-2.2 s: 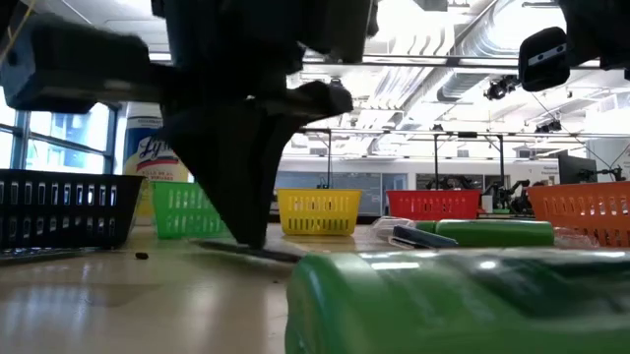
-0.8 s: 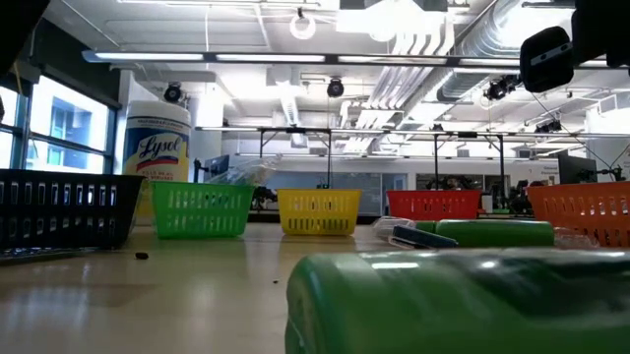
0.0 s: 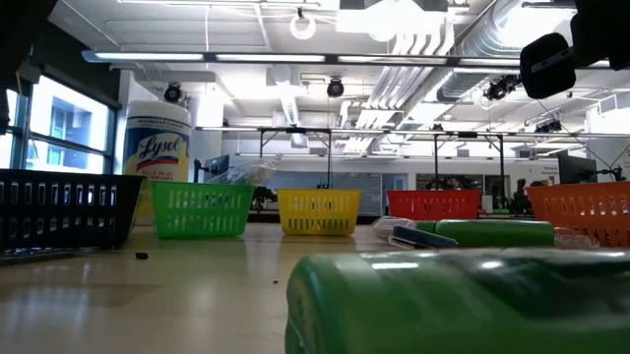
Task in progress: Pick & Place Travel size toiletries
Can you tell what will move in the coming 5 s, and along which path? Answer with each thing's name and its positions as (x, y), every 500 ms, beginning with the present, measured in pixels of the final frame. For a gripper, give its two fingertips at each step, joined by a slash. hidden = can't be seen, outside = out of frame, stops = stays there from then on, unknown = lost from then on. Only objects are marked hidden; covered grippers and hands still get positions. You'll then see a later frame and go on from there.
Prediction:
dark comb in clear wrapper: hidden (405, 2) hidden hidden hidden (260, 3) (259, 7) (258, 12) (231, 29) (214, 51) (209, 62)
robot's left gripper: outside outside outside outside outside outside outside outside (222, 10)/(222, 10) (207, 43)/(207, 43) (201, 50)/(201, 50)
robot's right gripper: outside outside outside outside outside (554, 6)/(553, 6) (552, 7)/(552, 7) (546, 9)/(546, 10) (555, 2)/(554, 2) outside (549, 1)/(549, 2)

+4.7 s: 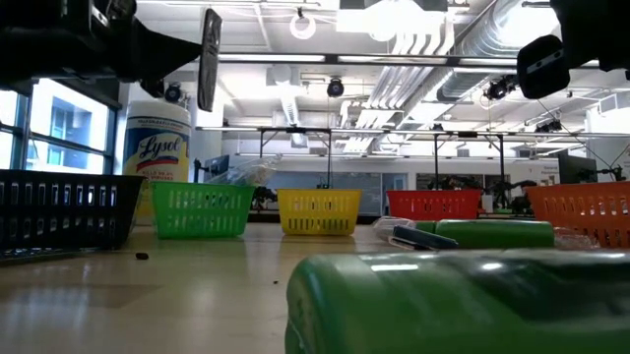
dark comb in clear wrapper: (209, 60) (209, 63) (209, 63) (225, 42) (276, 62) (326, 81) (376, 100) (408, 136) (417, 151) (424, 161) (426, 172)
robot's left gripper: (202, 49)/(202, 49) (201, 51)/(201, 51) (201, 51)/(201, 51) (220, 32)/(220, 32) (281, 20)/(281, 20) (324, 69)/(324, 69) (372, 92)/(372, 92) (403, 122)/(403, 122) (420, 144)/(420, 144) (418, 150)/(418, 150) (419, 164)/(419, 164)
robot's right gripper: outside (547, 3)/(547, 3) (547, 3)/(547, 3) (538, 7)/(537, 7) outside outside outside outside outside outside outside

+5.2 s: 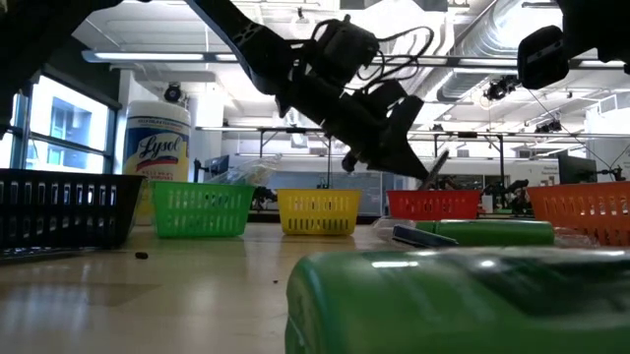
red plastic basket: (433, 209) (415, 209) (406, 209) (404, 207) (401, 206) (408, 209) stops
robot's left gripper: (419, 170)/(419, 170) (417, 187)/(417, 187) (412, 189)/(412, 189) (405, 199)/(405, 199) (402, 199)/(412, 197) (415, 185)/(430, 180) (383, 103)/(388, 95) outside (197, 43)/(197, 43) (178, 100)/(178, 100) (167, 107)/(167, 107)
robot's right gripper: outside outside outside outside outside outside outside outside outside (547, 2)/(546, 2) (542, 11)/(541, 12)

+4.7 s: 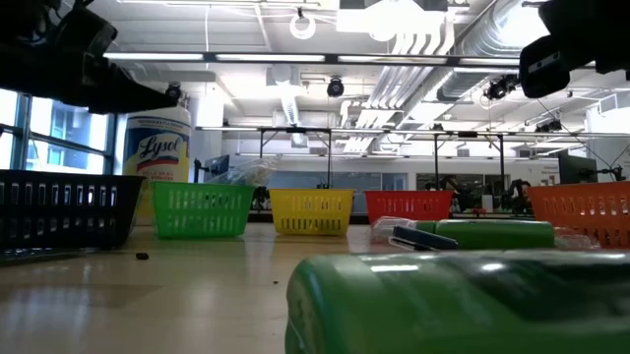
robot's left gripper: (174, 100)/(174, 100) (165, 104)/(165, 104) (162, 107)/(162, 107) (150, 83)/(150, 83) (150, 85)/(150, 85) (150, 86)/(150, 86) (151, 82)/(151, 82) (151, 80)/(151, 80) stops
robot's right gripper: (542, 9)/(541, 10) (542, 14)/(541, 15) (517, 33)/(517, 33) (498, 45)/(498, 46) (498, 44)/(497, 45) (498, 40)/(497, 40) (495, 40)/(494, 40) (495, 40)/(495, 41) (480, 57)/(480, 57) (431, 75)/(430, 76) (445, 94)/(444, 95)

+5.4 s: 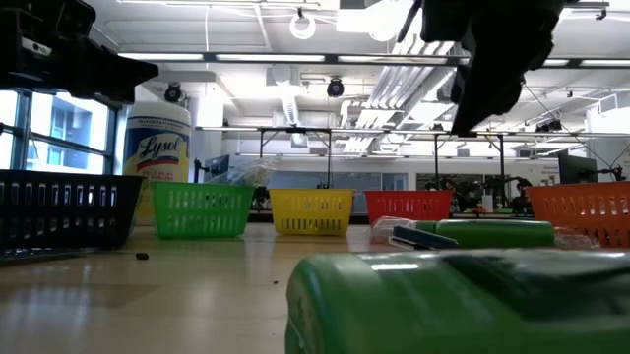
small green bottle: (486, 234) (486, 234) (486, 234) (482, 234) (457, 166) hidden hidden (540, 1) (553, 8) (562, 15) (564, 18)
robot's left gripper: (154, 77)/(154, 77) (154, 77)/(154, 77) (154, 77)/(154, 77) (154, 78)/(154, 78) (154, 79)/(154, 79) (154, 83)/(154, 83) (154, 84)/(154, 84) (154, 87)/(154, 87) (154, 90)/(154, 90) (154, 99)/(154, 99) (153, 100)/(153, 100)
robot's right gripper: (455, 124)/(452, 134) (477, 193)/(469, 204) (477, 229)/(469, 232) (471, 265)/(464, 262) (442, 176)/(435, 186) outside/(399, 5) outside outside outside outside/(536, 12) outside/(535, 15)

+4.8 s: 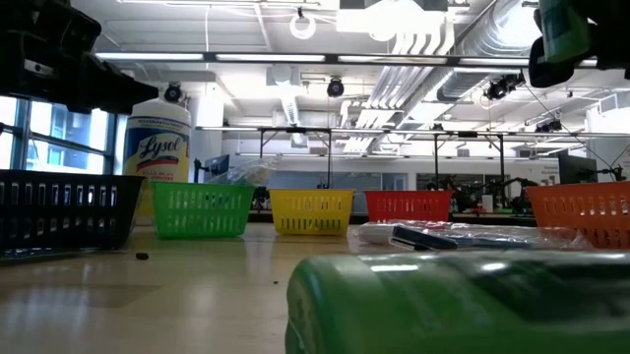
small green bottle: (564, 17) (564, 20) (563, 27) (553, 42) (542, 52) (534, 54) (525, 57) (511, 63) (508, 64) (504, 68) (491, 57)
robot's left gripper: (153, 100)/(153, 100) (153, 100)/(153, 100) (153, 100)/(153, 100) (153, 99)/(153, 99) (159, 97)/(159, 97) (161, 93)/(161, 93) stops
robot's right gripper: outside/(538, 12) (567, 0)/(538, 17) (566, 8)/(537, 25) (558, 31)/(530, 46) (534, 56)/(513, 70) (530, 45)/(509, 59) (517, 54)/(500, 67) (503, 57)/(489, 70) (498, 56)/(485, 69) (496, 60)/(483, 72) (490, 54)/(477, 67)

